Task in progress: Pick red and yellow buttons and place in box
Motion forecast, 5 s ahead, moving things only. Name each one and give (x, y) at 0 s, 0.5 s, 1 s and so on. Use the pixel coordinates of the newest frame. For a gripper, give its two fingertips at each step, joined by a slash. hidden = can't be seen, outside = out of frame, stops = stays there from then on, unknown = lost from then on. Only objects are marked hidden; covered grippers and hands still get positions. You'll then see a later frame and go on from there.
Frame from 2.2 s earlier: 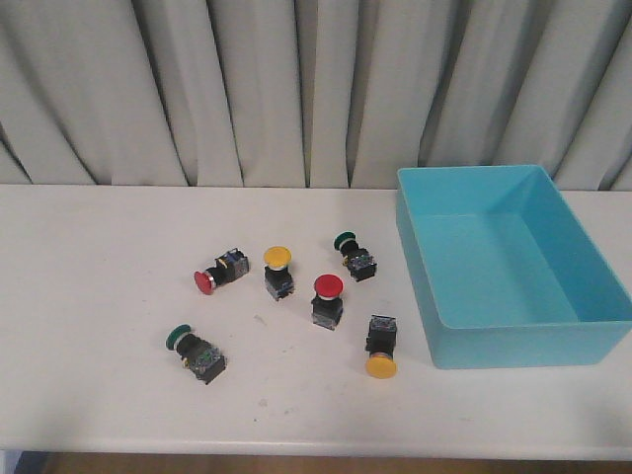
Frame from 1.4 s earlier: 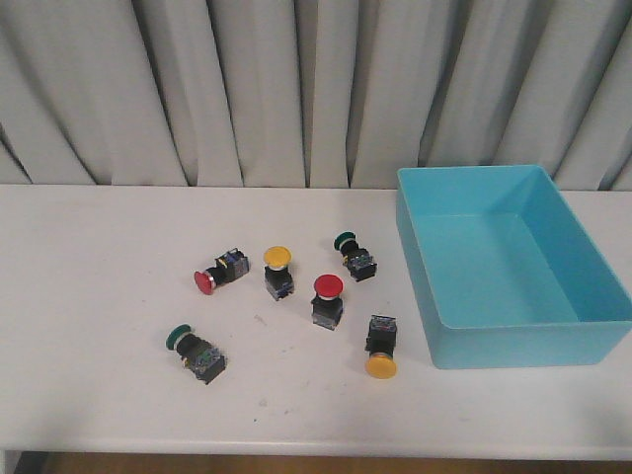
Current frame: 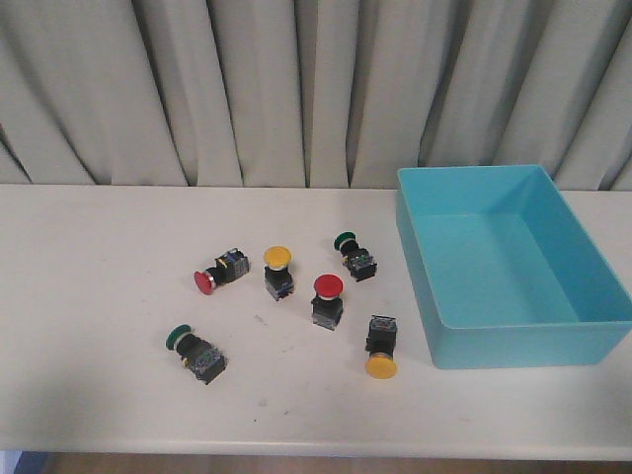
red mushroom push button: (328, 301) (328, 301) (328, 301) (328, 301) (328, 301) (328, 301) (328, 301) (327, 298) (306, 270) (214, 250) (175, 277)
robot's left gripper: outside outside outside/(15, 352) (144, 340)/(183, 380) (276, 304)/(310, 338) (305, 282)/(342, 305) (325, 284)/(360, 303) (333, 287)/(353, 299) (327, 236)/(349, 250) (213, 220)/(238, 238) (144, 274)/(172, 292)

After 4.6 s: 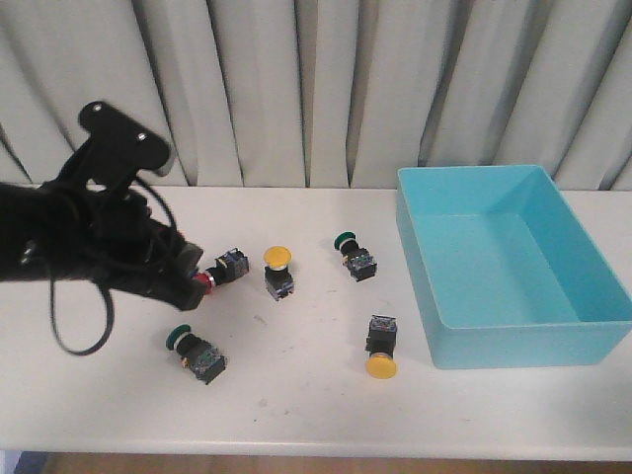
red mushroom push button: (178, 260) (175, 283) (254, 330) (333, 377) (369, 402) (368, 401) (368, 400) (381, 379) (481, 294) (527, 271) (515, 290)
robot's left gripper: (171, 232)/(198, 250) (164, 260)/(191, 279) (238, 344)/(257, 378) (344, 365)/(351, 411) (379, 377)/(381, 432) (380, 377)/(381, 432) (379, 372)/(380, 430) (339, 343)/(342, 427) (245, 331)/(251, 400) (231, 327)/(240, 393) (231, 327)/(239, 393)
robot's right gripper: outside (628, 396)/outside (488, 389)/(517, 357) (402, 451)/(412, 393) (360, 451)/(360, 382) (364, 450)/(362, 391) (364, 445)/(362, 395) (374, 445)/(373, 397) (494, 304)/(522, 292) (515, 283)/(543, 281) (497, 319)/(522, 317)

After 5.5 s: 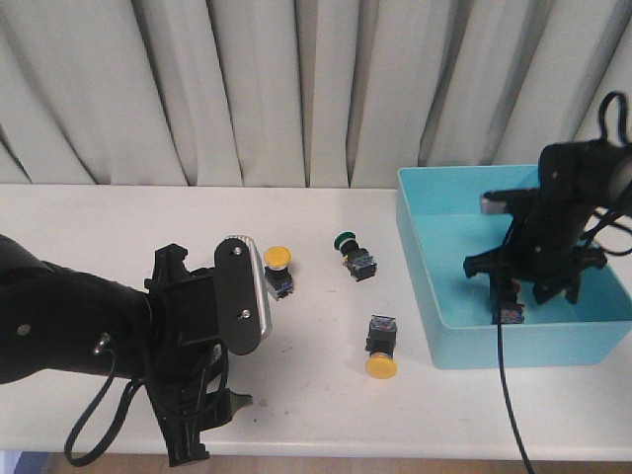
yellow mushroom push button: (278, 273) (278, 273) (278, 273) (278, 273) (278, 273) (278, 273) (276, 264) (254, 236) (183, 273) (203, 312) (276, 351)
robot's left gripper: (231, 327)/(239, 393) (231, 327)/(239, 393) (230, 330)/(243, 394) (221, 271)/(253, 305) (263, 241)/(290, 267) (275, 260)/(299, 283) (279, 267)/(293, 280) (261, 192)/(282, 202) (168, 226)/(194, 241) (173, 310)/(194, 334) (279, 328)/(282, 373)
robot's right gripper: (497, 306)/(531, 304) (495, 247)/(537, 240) (527, 351)/(570, 334) (525, 338)/(568, 321) (521, 326)/(564, 310) (521, 326)/(564, 310) (521, 326)/(564, 310) (521, 326)/(564, 310) (521, 326)/(564, 310) (520, 324)/(563, 307) (469, 382)/(493, 341)

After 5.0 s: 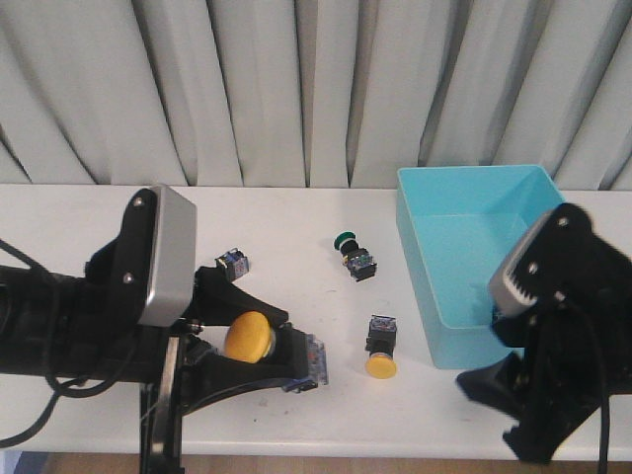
yellow mushroom push button: (275, 351) (291, 350) (301, 350) (317, 347) (337, 345) (530, 243) (484, 253) (477, 256) (471, 260) stops
robot's left gripper: (277, 328)/(281, 373) (307, 329)/(309, 373) (307, 328)/(309, 373) (308, 329)/(309, 374) (275, 298)/(283, 373) (229, 300)/(239, 364) (229, 301)/(239, 364) (229, 301)/(239, 364) (228, 300)/(239, 363) (226, 301)/(241, 362) (222, 309)/(246, 353)
robot's right gripper: (472, 380)/(497, 340) (354, 409)/(355, 340) (312, 391)/(317, 329) (313, 384)/(316, 339) (340, 377)/(344, 336) (520, 271)/(547, 264) (469, 268)/(492, 266) (458, 275)/(481, 274) (464, 219)/(494, 216) (535, 308)/(572, 299) (578, 403)/(615, 391)

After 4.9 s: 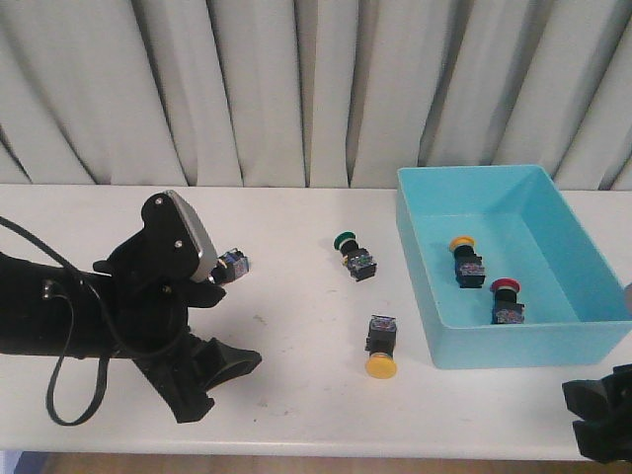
robot's left gripper: (222, 306)/(246, 357) (232, 328)/(236, 334) (234, 331)/(234, 331) (205, 312)/(205, 312) (2, 342)/(2, 342) outside outside outside outside stops
robot's right gripper: (578, 396)/(617, 383) (592, 400)/(599, 398) (599, 417)/(599, 417) stops

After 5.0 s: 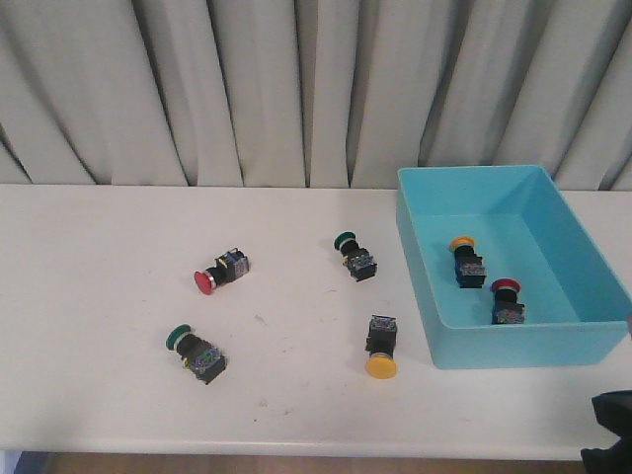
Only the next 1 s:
robot's right gripper: (605, 416)/(605, 416) outside outside

